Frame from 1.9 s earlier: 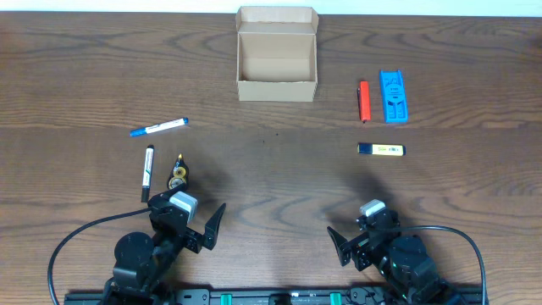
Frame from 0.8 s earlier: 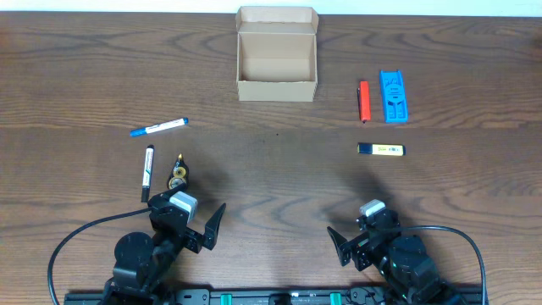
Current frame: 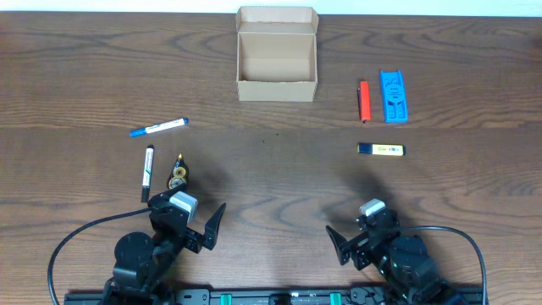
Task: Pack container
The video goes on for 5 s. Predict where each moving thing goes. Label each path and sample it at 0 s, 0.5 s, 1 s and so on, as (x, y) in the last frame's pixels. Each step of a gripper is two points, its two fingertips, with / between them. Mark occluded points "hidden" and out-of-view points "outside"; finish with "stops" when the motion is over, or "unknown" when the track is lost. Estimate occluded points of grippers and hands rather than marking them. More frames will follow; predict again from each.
open cardboard box: (277, 55) (277, 55) (277, 55) (277, 55) (277, 55) (277, 76) (278, 97) (277, 114) (277, 120) stops
robot's right gripper: (329, 228)/(364, 207) (323, 212)/(354, 199) (316, 153)/(354, 147) (294, 74)/(334, 74) (301, 64)/(333, 68) (320, 64)/(320, 64) (331, 89)/(331, 89) (318, 133)/(318, 133) (318, 135)/(318, 135) (293, 134)/(331, 135) (336, 117)/(382, 114)

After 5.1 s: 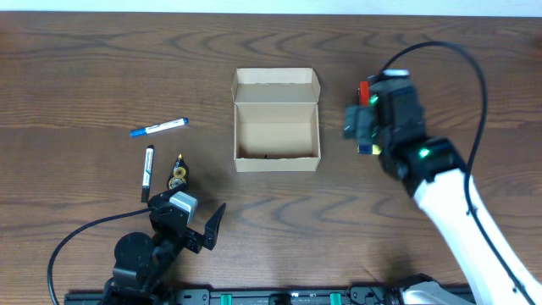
blue whiteboard eraser: hidden hidden (393, 97) (393, 97) (393, 97) (368, 85) (344, 74) (314, 74) (272, 114) (270, 128) (268, 127)
robot's right gripper: (353, 110)/(399, 112) (397, 91)/(436, 103) (386, 99)/(418, 109) (383, 105)/(413, 113) (383, 104)/(412, 110) (388, 107)/(406, 110) (401, 81)/(419, 84) (306, 97)/(323, 87) (286, 133)/(296, 117) (286, 144)/(292, 127) (286, 140)/(289, 122)

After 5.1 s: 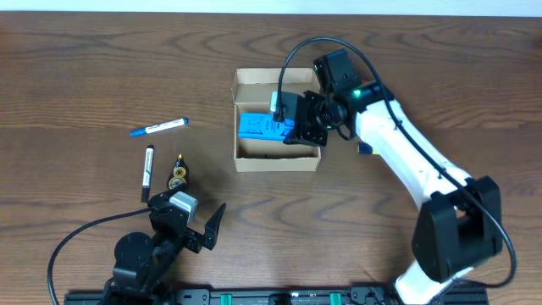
blue whiteboard eraser: (268, 127) (267, 138) (271, 147) stops
red stapler: (363, 101) hidden hidden (363, 101) (363, 101) (363, 101) (363, 101) (361, 102) (330, 101) (270, 116) (266, 121)
robot's right gripper: (286, 138)/(289, 120) (284, 147)/(286, 129) (280, 144)/(283, 118) (326, 77)/(349, 54) (362, 74)/(393, 72) (347, 101)/(374, 102) (350, 103)/(371, 104) (357, 102)/(363, 103) (325, 64)/(331, 63) (266, 121)/(268, 115) (260, 122)/(261, 116)

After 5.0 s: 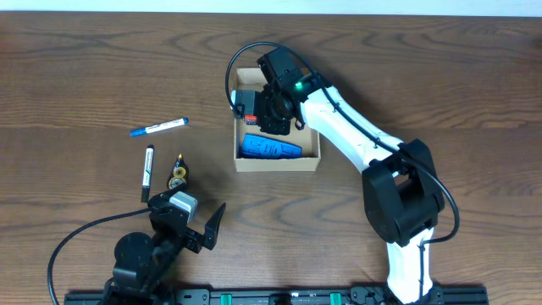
yellow highlighter with dark cap: hidden hidden (381, 149) (381, 149) (381, 149) (381, 149) (381, 149) (379, 152) (377, 155) (368, 147) (341, 120)
robot's right gripper: (260, 122)/(261, 116) (258, 128)/(260, 108) (273, 113)/(284, 89) (371, 118)/(390, 103) (372, 154)/(391, 136) (371, 160)/(392, 138) (366, 160)/(387, 137) (364, 160)/(385, 140) (366, 154)/(375, 145) (363, 149)/(368, 146) (334, 103)/(340, 101)

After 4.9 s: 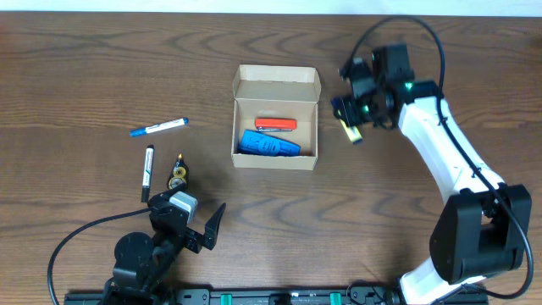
yellow highlighter with dark cap: (346, 121) (311, 119) (308, 130) (306, 136) stops
robot's left gripper: (185, 186)/(223, 205) (185, 186)/(223, 205) (185, 186)/(223, 205) (185, 186)/(223, 205) (185, 186)/(223, 205) (185, 186)/(223, 205) (185, 186)/(223, 205) (187, 186)/(224, 206) (156, 186)/(201, 196) (161, 159)/(205, 165) (152, 158)/(193, 161)
robot's right gripper: (339, 111)/(344, 109) (302, 110)/(308, 111) (309, 119)/(315, 120) (308, 118)/(314, 119) (301, 113)/(317, 116) (313, 127)/(333, 128) (321, 163)/(367, 160) stops

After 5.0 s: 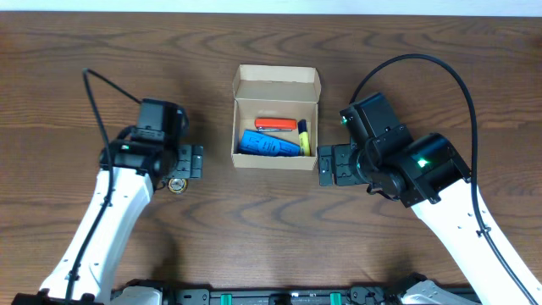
black and yellow correction tape: (178, 175) (178, 175) (178, 175) (178, 176) (177, 179) (179, 175) (188, 144) hidden hidden hidden hidden
robot's left gripper: (152, 158)/(193, 161) (150, 165)/(189, 165) (154, 175)/(192, 176) (157, 177)/(192, 177) (168, 176)/(184, 176) (165, 174)/(179, 172) (195, 126)/(208, 126) (256, 112)/(267, 119) (268, 116)/(270, 129) (265, 122)/(264, 134) (262, 112)/(262, 139)

